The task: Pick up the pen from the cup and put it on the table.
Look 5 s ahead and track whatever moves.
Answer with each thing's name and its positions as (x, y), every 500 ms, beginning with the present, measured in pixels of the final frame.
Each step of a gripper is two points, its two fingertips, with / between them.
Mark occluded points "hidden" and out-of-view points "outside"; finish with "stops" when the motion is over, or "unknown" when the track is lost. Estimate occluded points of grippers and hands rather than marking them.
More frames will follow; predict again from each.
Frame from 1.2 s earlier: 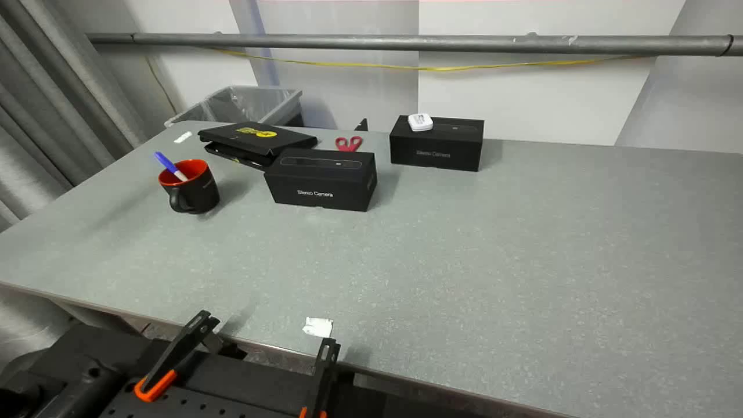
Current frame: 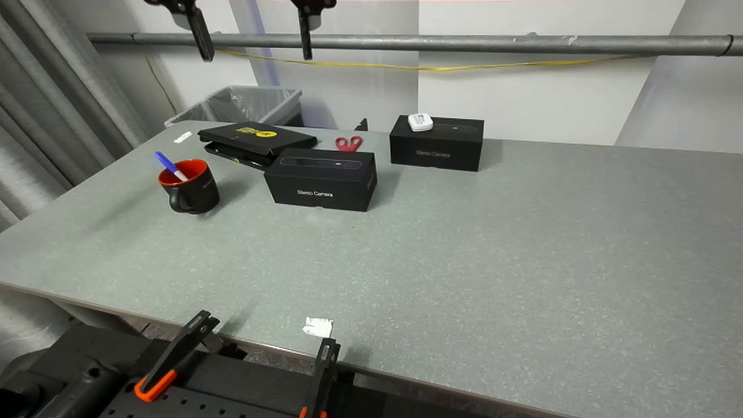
pen with blue cap: (181, 175) (181, 175) (181, 175) (181, 175) (181, 175) (181, 175) (181, 175) (181, 175) (181, 175) (180, 176) (166, 164)
gripper: (307, 53)/(217, 56) (288, 54)/(203, 55) (208, 101)/(139, 106) (196, 116)/(131, 123) (195, 121)/(132, 129) (194, 137)/(142, 150) (193, 140)/(145, 153) (183, 148)/(135, 164) (181, 153)/(143, 166) (171, 162)/(160, 166) (170, 154)/(162, 156)

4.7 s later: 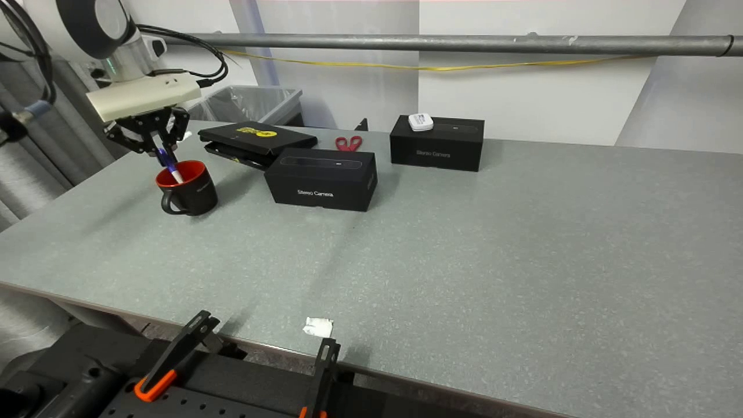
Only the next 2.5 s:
pen with blue cap: (179, 178) (155, 153) (157, 151) (212, 200) (229, 223) (246, 246)
gripper: (174, 160)/(166, 162) (149, 132)/(142, 135) (130, 106)/(120, 110) (236, 202)/(227, 205) (257, 220)/(246, 223) (263, 200)/(225, 210)

